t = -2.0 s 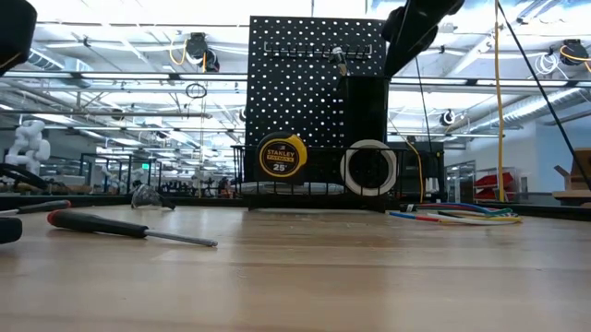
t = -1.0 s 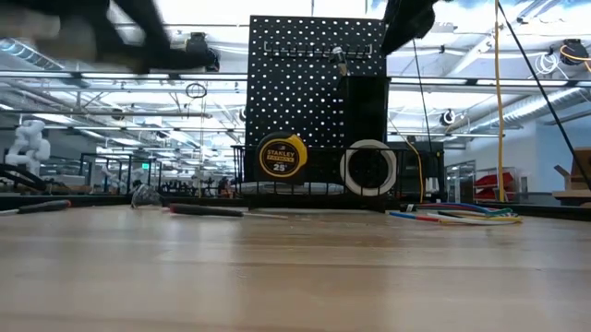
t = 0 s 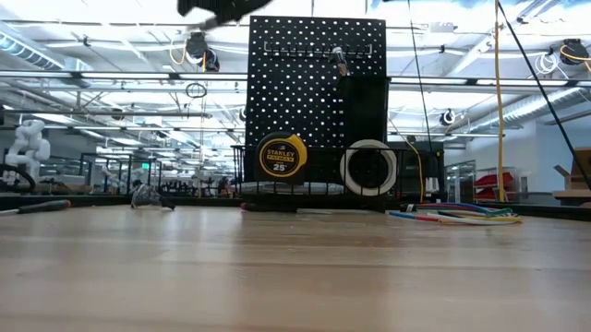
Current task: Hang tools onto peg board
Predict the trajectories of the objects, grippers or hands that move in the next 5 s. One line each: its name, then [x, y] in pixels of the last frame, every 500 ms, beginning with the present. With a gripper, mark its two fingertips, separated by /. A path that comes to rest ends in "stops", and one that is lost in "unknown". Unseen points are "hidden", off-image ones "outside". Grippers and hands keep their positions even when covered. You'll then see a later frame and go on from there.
black-handled hand tool: [231, 14] [260, 89] [280, 125] hidden hidden hidden hidden hidden hidden hidden hidden
clear safety glasses with black arms: [151, 197] [151, 197] [151, 197] [151, 197] [151, 197] [151, 197] [151, 197] [151, 197] [151, 190] [164, 140] [203, 7]
robot's left gripper: [241, 19]/[245, 10] [267, 90]/[267, 89] [291, 123]/[291, 124] [286, 126]/[286, 131] [244, 90]/[246, 86] [175, 140]/[173, 137] [163, 163]/[146, 171] [157, 182]/[137, 190] [143, 195]/[128, 200] [159, 158]/[159, 158] outside
robot's right gripper: outside outside/[375, 26] [380, 9]/[394, 28] [382, 22]/[397, 33] [392, 33]/[408, 42] [389, 37]/[404, 44] [387, 42]/[402, 48] [388, 42]/[402, 48] [391, 44]/[404, 49] [388, 42]/[402, 48] outside

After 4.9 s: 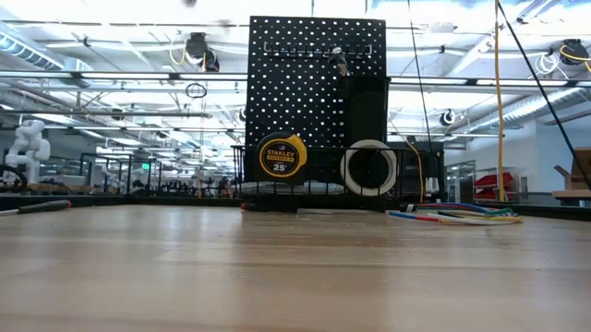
clear safety glasses with black arms: [203, 7] hidden hidden hidden [221, 52] [220, 53] [220, 56] [223, 57] [235, 59] [257, 65] [257, 66]
robot's left gripper: outside outside outside outside outside [238, 24]/[238, 23] [241, 24]/[241, 23] [243, 29]/[243, 28] [259, 18]/[260, 16] [269, 39]/[270, 37] [268, 42]/[269, 40]

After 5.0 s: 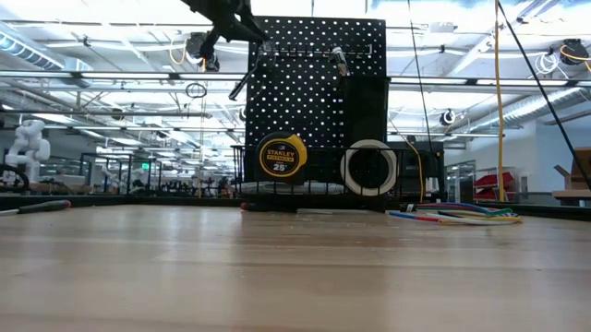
clear safety glasses with black arms: [257, 66] [263, 68] [263, 70] [263, 72] [264, 73] [263, 74] [263, 74] [264, 77] [266, 81] [266, 80] [231, 73]
robot's left gripper: [268, 42]/[269, 40] [276, 44]/[277, 43] [276, 43]/[277, 41] [274, 46]/[275, 45] [276, 51]/[278, 50] [276, 53]/[277, 52] [277, 54]/[278, 53] [279, 53]/[280, 52] [276, 60]/[282, 52] [280, 54]/[281, 53] [250, 59]/[251, 58]

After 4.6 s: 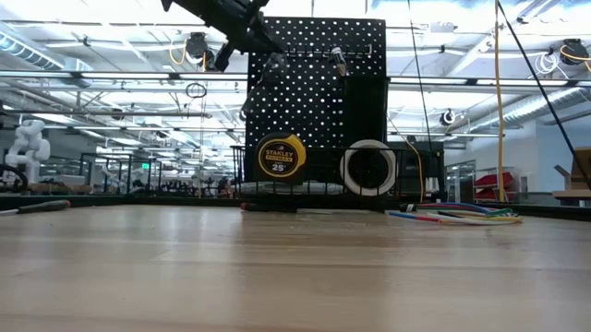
clear safety glasses with black arms: [266, 79] [223, 72] [240, 64] [252, 58] [252, 56] [248, 58] [248, 61] [250, 63] [253, 65] [257, 69] [261, 74]
robot's left gripper: [282, 53]/[283, 52] [247, 54]/[249, 53] [276, 46]/[277, 46] [278, 42]/[279, 42] [279, 41]/[280, 40] [276, 42]/[277, 42] [274, 48]/[275, 48] [276, 51]/[277, 51] [274, 54]/[275, 54] [268, 57]/[279, 57] [264, 61]/[277, 62]
robot's right gripper: outside outside [403, 13]/[419, 8] [405, 11]/[421, 6] [398, 28]/[407, 19] [403, 36]/[412, 29] stops

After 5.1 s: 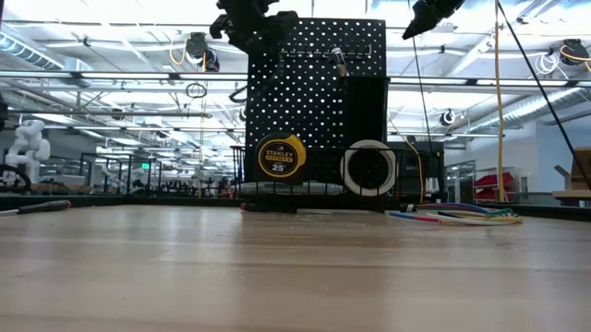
small black and red screwdriver: [33, 207] [33, 207] [33, 207] [33, 207] [33, 207] [33, 207] [35, 208] [42, 208] [53, 208] [141, 170] [221, 47]
robot's left gripper: [264, 61]/[277, 62] [259, 43]/[271, 43] [221, 32]/[229, 25] [134, 75]/[145, 63] [95, 139]/[112, 140] [61, 165]/[76, 173] [39, 202]/[58, 211] [46, 213]/[63, 219] [71, 214]/[74, 215] [172, 169]/[174, 167] [246, 40]/[245, 36]
robot's right gripper: [404, 38]/[413, 32] [404, 38]/[413, 32] [378, 5]/[386, 14] outside outside/[288, 27] [285, 7]/[294, 37] [301, 30]/[309, 57] [301, 30]/[308, 56] [301, 30]/[309, 56] [314, 24]/[320, 51] outside/[302, 25]

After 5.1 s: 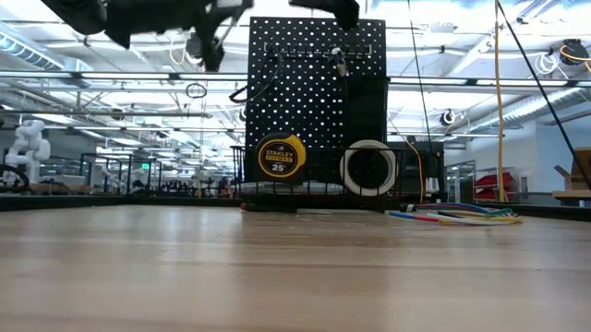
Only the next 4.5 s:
small black and red screwdriver: [235, 18] [246, 3] [263, 2] [272, 5] [269, 5] [265, 5] [269, 6] [274, 7] [270, 5] [263, 5]
robot's left gripper: [252, 3]/outside outside outside outside outside outside outside outside stops
robot's right gripper: outside/[291, 6] outside outside outside outside outside outside outside outside outside

